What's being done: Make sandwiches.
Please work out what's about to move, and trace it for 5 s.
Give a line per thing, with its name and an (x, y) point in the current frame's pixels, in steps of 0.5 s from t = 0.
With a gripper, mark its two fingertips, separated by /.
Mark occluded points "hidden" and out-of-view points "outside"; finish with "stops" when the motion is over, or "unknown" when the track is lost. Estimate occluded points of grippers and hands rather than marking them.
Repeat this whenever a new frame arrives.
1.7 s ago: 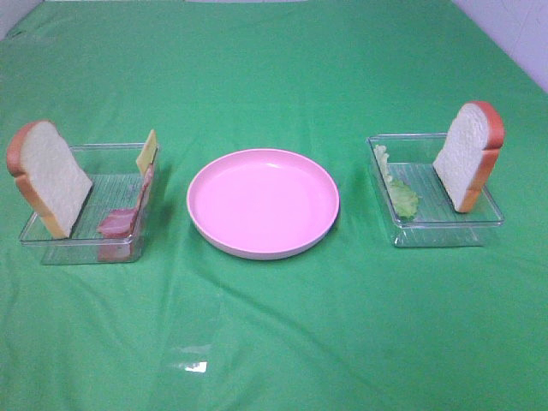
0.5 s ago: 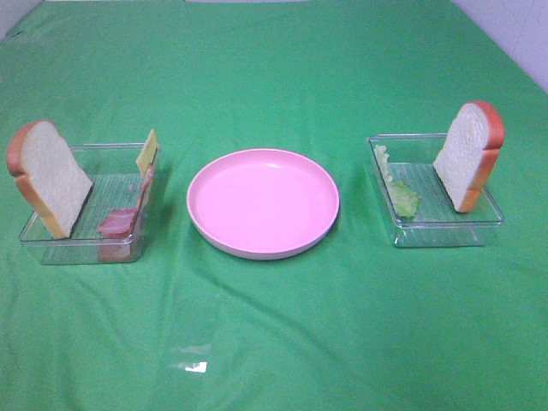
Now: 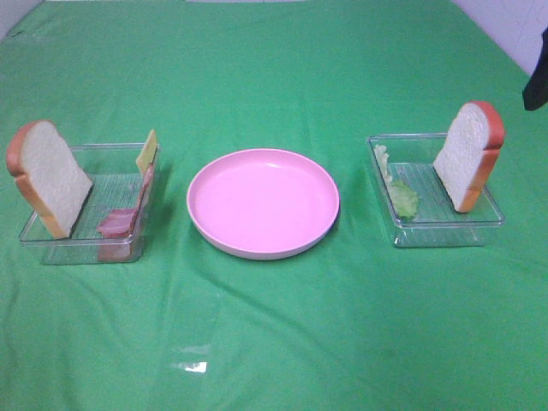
white bread slice: (469, 157) (469, 157) (469, 157) (469, 157) (469, 152) (471, 116) (370, 101) (258, 110) (250, 169) (257, 186) (266, 197)
right gripper: (528, 109)/(546, 107) (479, 94)/(546, 87) (473, 110)/(529, 102) (471, 128)/(509, 119) (469, 139)/(492, 130) (473, 103)/(499, 93) (375, 86)/(400, 77) (263, 95)/(289, 86) (252, 156)/(276, 148) (254, 152)/(292, 146) (255, 140)/(312, 137)

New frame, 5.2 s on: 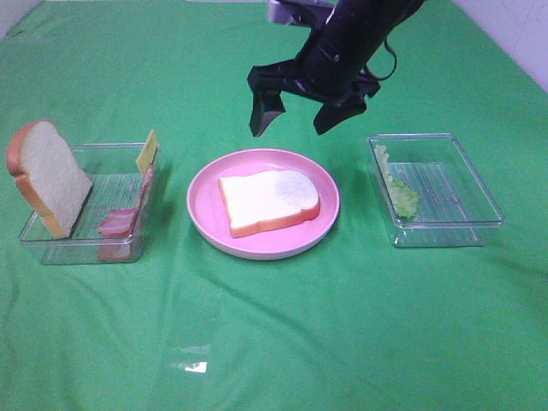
right gripper: (256, 135)/(319, 133) (331, 88)/(398, 64) (366, 103)/(437, 84) (353, 158)/(424, 146) (348, 181)/(414, 171) (348, 178)/(414, 172) (365, 176)/(400, 173) (377, 176)/(389, 175) (379, 176)/(388, 175) (380, 175)/(388, 174) (384, 170)/(392, 168)

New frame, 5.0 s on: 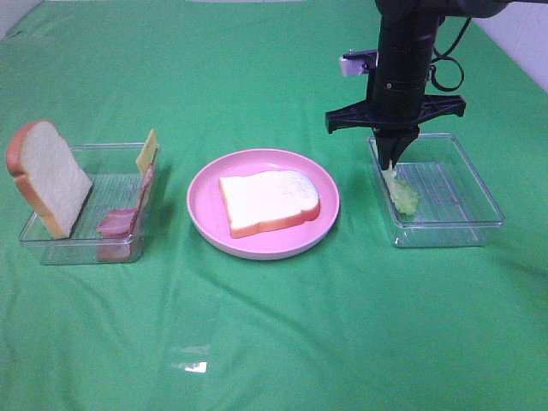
green lettuce leaf: (397, 181) (389, 128) (371, 88) (285, 128) (208, 168) (247, 190) (259, 188) (262, 191) (265, 194) stops
right gripper: (384, 170)/(392, 168) (385, 118)/(395, 116) (376, 79)/(386, 75) (289, 118)/(299, 115) (211, 158)/(221, 155) (261, 176)/(270, 172) (275, 177)/(283, 174) (288, 138)/(326, 122) (301, 99)/(368, 70) (484, 105)/(535, 94) outside

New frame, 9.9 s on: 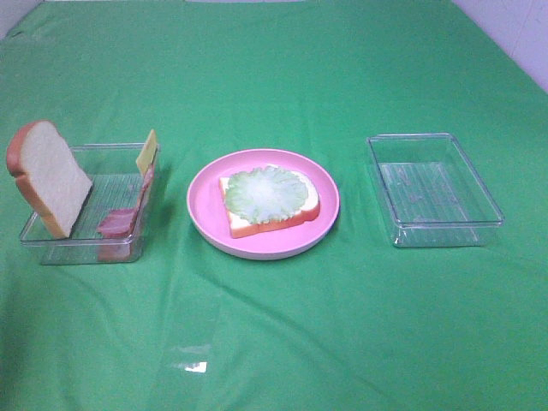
left gripper: outside outside (8, 128)/(111, 128) (57, 170)/(156, 176) (86, 193)/(181, 193) (94, 213)/(184, 212) (101, 221)/(176, 220) (107, 226)/(165, 226) (112, 230)/(156, 230) (122, 222)/(148, 222) (129, 221)/(140, 221)

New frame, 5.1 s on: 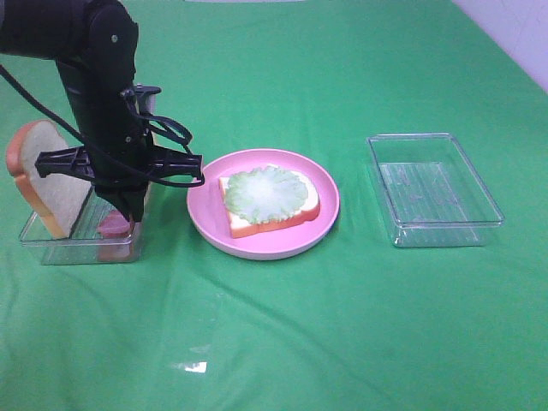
pink bacon strip: (130, 224) (128, 225) (126, 225) (130, 217) (181, 172) (252, 134) (312, 144) (296, 179) (271, 182) (262, 180) (258, 184)
left gripper: (131, 221)/(138, 221) (126, 224)/(134, 224) (123, 225)/(132, 225) (129, 203)/(137, 204) (167, 148)/(176, 148) (232, 107)/(240, 105) (297, 120)/(304, 116) (273, 160)/(280, 156) (244, 164)/(252, 161) (230, 156)/(260, 150) (206, 156)/(275, 146)

